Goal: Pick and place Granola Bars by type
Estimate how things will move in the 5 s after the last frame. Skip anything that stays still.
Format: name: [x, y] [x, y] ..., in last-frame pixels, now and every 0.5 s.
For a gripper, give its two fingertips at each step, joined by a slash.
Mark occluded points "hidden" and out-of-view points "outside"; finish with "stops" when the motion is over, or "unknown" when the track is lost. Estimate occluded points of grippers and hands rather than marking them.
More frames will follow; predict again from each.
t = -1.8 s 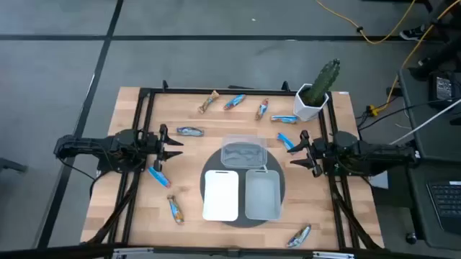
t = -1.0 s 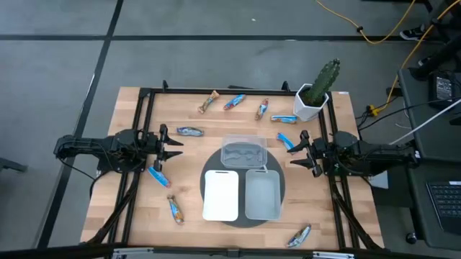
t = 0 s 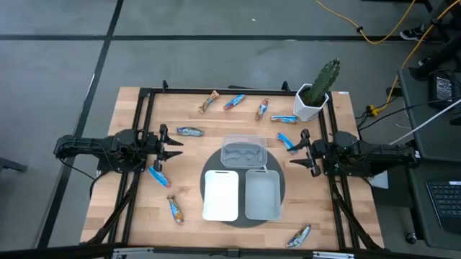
silver and blue granola bar: [190, 132] [190, 132] [190, 132] [190, 132] [190, 132] [190, 132] [190, 132] [190, 132] [197, 121] [199, 107] [194, 108]
robot's left gripper: [184, 146]/[183, 153] [184, 146]/[183, 153] [183, 134]/[184, 141] [166, 110]/[168, 116] [167, 77]/[171, 83] [170, 108]/[175, 114] [183, 124]/[188, 135] [189, 126]/[193, 136] [194, 130]/[195, 130] [206, 102]/[206, 102] [187, 103]/[187, 103]
robot's right gripper: [289, 161]/[287, 150] [289, 159]/[287, 149] [288, 150]/[287, 142] [288, 140]/[289, 132] stops

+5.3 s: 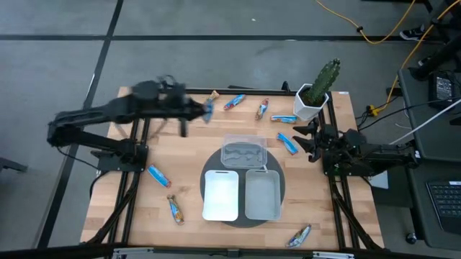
silver and blue granola bar: [208, 111] [241, 120] [229, 126] [235, 144] [240, 153] stops
robot's left gripper: [213, 109]/[213, 110] [247, 119]/[247, 119] [232, 127]/[232, 128] [240, 146]/[240, 146] [240, 147]/[241, 152] [222, 155]/[221, 164] [181, 183]/[175, 192] [175, 194]/[169, 203] [175, 196]/[170, 206] [172, 201]/[171, 202] [178, 186]/[178, 187]

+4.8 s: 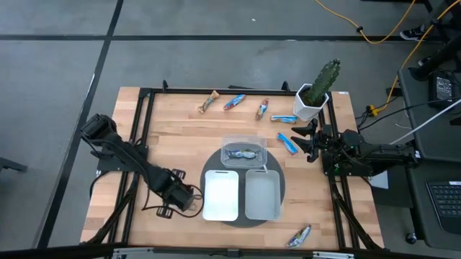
blue and gold granola bar: hidden [192, 158] [195, 145] [226, 155] [232, 176] hidden hidden hidden hidden [226, 189] [226, 189]
robot's left gripper: [177, 197]/[176, 198] [186, 157]/[186, 158] [190, 147]/[190, 148] [218, 151]/[219, 152] [224, 187]/[224, 187] [212, 187]/[212, 188] [215, 187]/[214, 188] [218, 178]/[213, 183] [189, 181]/[188, 190] [170, 188]/[176, 194] [149, 177]/[158, 180]

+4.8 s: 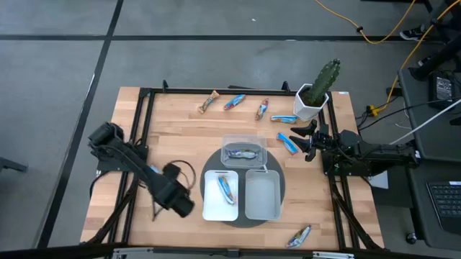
blue granola bar: [158, 176] hidden hidden hidden hidden hidden hidden hidden hidden [222, 147] [247, 158]
robot's left gripper: [160, 184]/[168, 188] [149, 175]/[157, 175] [156, 171]/[167, 171] [153, 176]/[166, 175] [156, 176]/[167, 176] [163, 178]/[165, 178] [175, 178]/[175, 178] [192, 161]/[192, 161] [203, 150]/[204, 151] [224, 147]/[224, 148] [246, 154]/[247, 155]

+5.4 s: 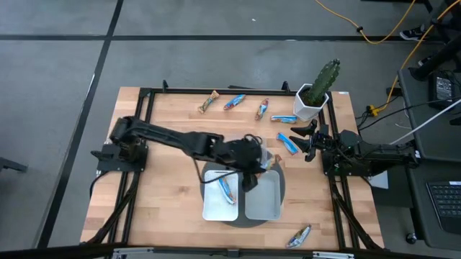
blue granola bar: [267, 166] [264, 183] [262, 194] stops
robot's left gripper: [265, 169]/[265, 170] [263, 184]/[263, 185] [259, 192]/[259, 193] [258, 188]/[261, 195] [256, 163]/[261, 171] [235, 141]/[241, 148] [226, 114]/[230, 121] [214, 90]/[218, 97] [206, 88]/[211, 95] [207, 94]/[213, 100] [206, 100]/[212, 106]

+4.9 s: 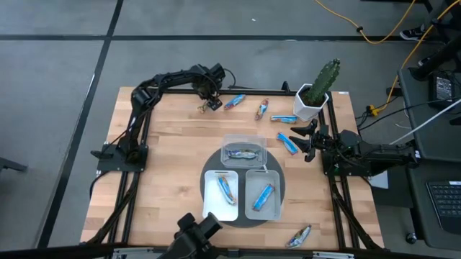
blue and tan granola bar: [208, 101] [208, 101] [208, 96] [207, 91] [207, 94] [207, 101] [207, 119] [208, 142] [210, 175] [224, 186] [216, 194]
robot's left gripper: [206, 99]/[212, 105] [207, 102]/[210, 105] [205, 105]/[206, 106] [207, 96]/[207, 96] [207, 90]/[208, 91] [206, 100]/[207, 101] [207, 123]/[207, 124] [206, 145]/[207, 146] [212, 173]/[212, 174] [220, 189]/[220, 190] [221, 197]/[221, 198]

